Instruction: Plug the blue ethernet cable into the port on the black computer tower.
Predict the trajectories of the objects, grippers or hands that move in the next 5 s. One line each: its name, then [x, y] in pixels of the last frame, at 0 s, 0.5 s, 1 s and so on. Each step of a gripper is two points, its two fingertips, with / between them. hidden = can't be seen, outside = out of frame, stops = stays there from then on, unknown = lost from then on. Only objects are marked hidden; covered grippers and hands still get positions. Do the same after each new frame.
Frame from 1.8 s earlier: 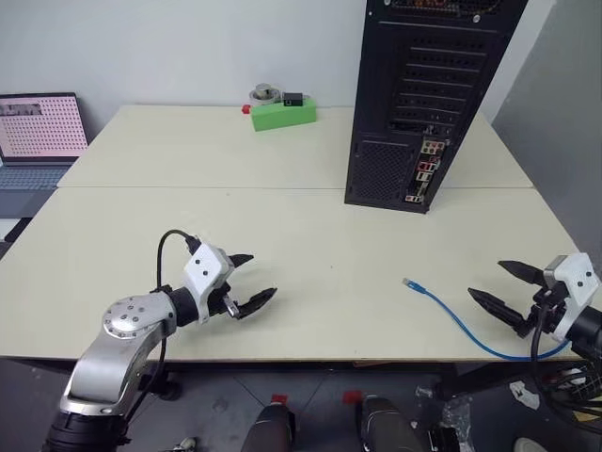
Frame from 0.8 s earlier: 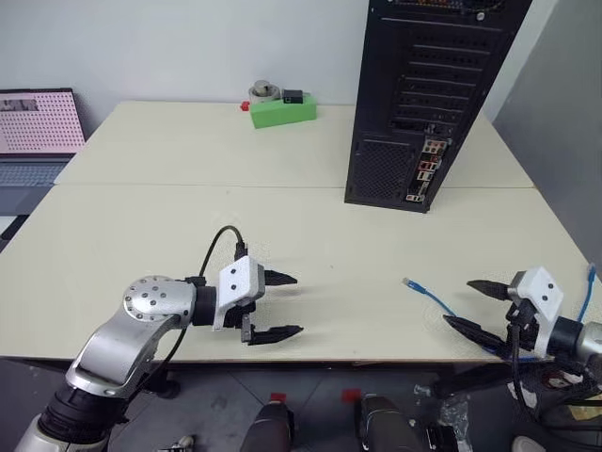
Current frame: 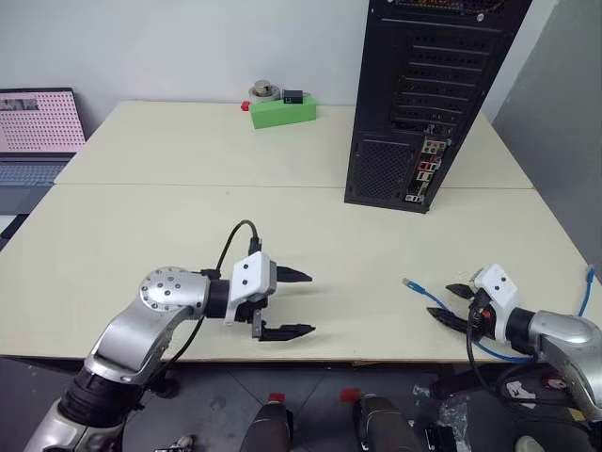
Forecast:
blue ethernet cable: [512, 341] [508, 339] [470, 318] [462, 316] [453, 315] [456, 316] [457, 316] [457, 315] [455, 317] [459, 313] [460, 294]
left gripper: [312, 280]/[316, 328] [325, 275]/[325, 322] [344, 266]/[346, 309] [344, 273]/[346, 299] [343, 280]/[345, 288] [350, 275]/[349, 284] [357, 269]/[352, 279] [359, 262]/[353, 274] [359, 262]/[353, 275] [342, 244]/[346, 269] [340, 208]/[356, 237]
right gripper: [445, 287]/[426, 308] [430, 296]/[427, 299] [384, 284]/[382, 289] [377, 284]/[375, 288] [370, 283]/[368, 287] [385, 273]/[379, 292] [376, 270]/[367, 294] [358, 267]/[351, 283] [358, 269]/[353, 279] [372, 251]/[368, 257] [402, 207]/[398, 212]

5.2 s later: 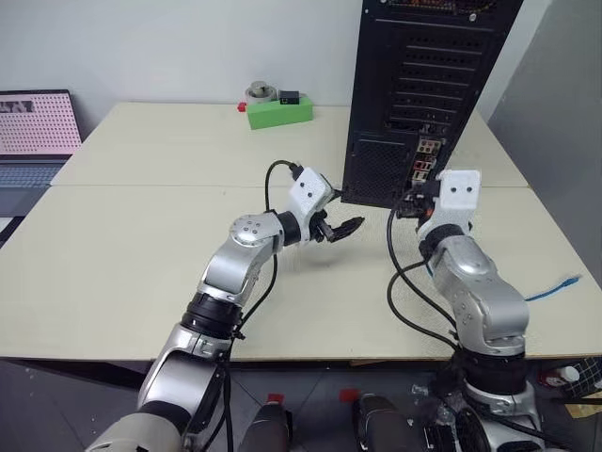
blue ethernet cable: [458, 282] [460, 277] [462, 274] [461, 272] [460, 272] [458, 272] [457, 271] stops
right gripper: [415, 186]/[412, 191] [419, 174]/[416, 178] [421, 165]/[419, 169] [423, 162]/[420, 166] [421, 163]/[418, 167] [418, 163]/[415, 168] stops

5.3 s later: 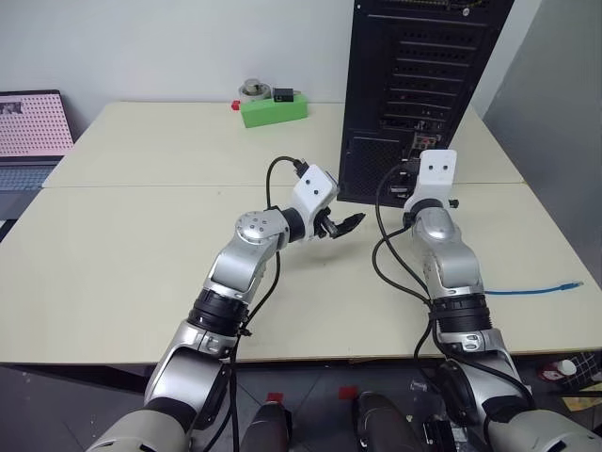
blue ethernet cable: [456, 269] [452, 265] [442, 260] [435, 256] [438, 256] [445, 261] [454, 271] [455, 273] [451, 264] [448, 259] [448, 257]
left gripper: [344, 188]/[366, 214] [343, 188]/[364, 214] [341, 187]/[363, 213] [339, 186]/[361, 211] [330, 182]/[351, 206] [311, 177]/[333, 200] [313, 177]/[336, 200] [320, 178]/[344, 201] [312, 178]/[336, 199] stops
right gripper: [418, 161]/[415, 166] [414, 158]/[411, 163] [404, 155]/[401, 159] [397, 153]/[394, 158] [400, 150]/[397, 155] [409, 158]/[406, 162] [416, 178]/[413, 182] [416, 179]/[413, 183] [410, 165]/[408, 170] [409, 159]/[407, 164] [410, 155]/[407, 160]

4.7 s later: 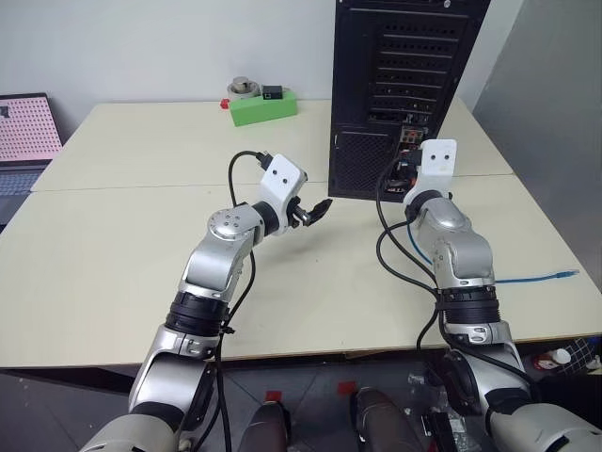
blue ethernet cable: [448, 258] [448, 256] [447, 256] [446, 255] [444, 254] [444, 254] [444, 254] [444, 254] [440, 252] [432, 248] [420, 242]
left gripper: [308, 178]/[332, 200] [316, 180]/[340, 202] [319, 177]/[342, 201] [319, 177]/[342, 200] [319, 177]/[342, 200] [319, 177]/[342, 200] [319, 177]/[343, 200] [320, 176]/[343, 200] [320, 175]/[343, 199] [318, 174]/[341, 197] [315, 173]/[339, 195]
right gripper: [410, 158]/[407, 163] [410, 153]/[407, 158] [409, 154]/[406, 159] [407, 154]/[405, 159] [405, 154]/[403, 159] [405, 154]/[402, 159] [406, 154]/[403, 159] [406, 154]/[404, 159] [404, 153]/[401, 157] [396, 150]/[393, 154] [384, 147]/[381, 152]

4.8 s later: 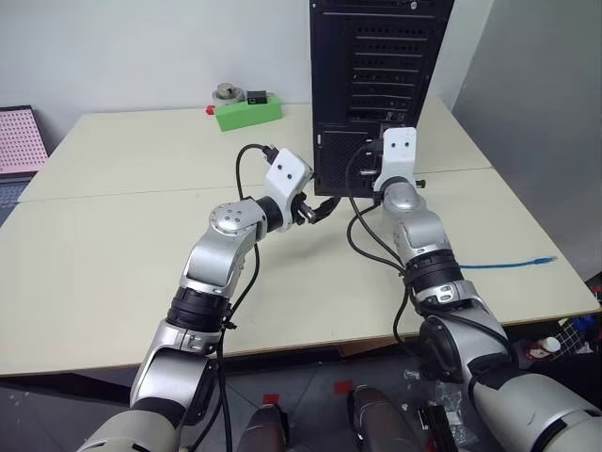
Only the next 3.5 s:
blue ethernet cable: [424, 244] [414, 240] [406, 237] [404, 235] [404, 235] [404, 235] [404, 236] [417, 242]
left gripper: [317, 173]/[340, 196] [313, 172]/[337, 195] [310, 171]/[334, 195] [309, 171]/[333, 195] [309, 171]/[333, 195] [309, 171]/[332, 195] [307, 171]/[331, 195] [287, 170]/[312, 192]
right gripper: [388, 148]/[386, 153] [378, 146]/[375, 151] [371, 145]/[368, 150] [368, 144]/[365, 149] [368, 144]/[365, 149] [369, 144]/[364, 149] [379, 143]/[359, 147] [400, 151]/[366, 154]

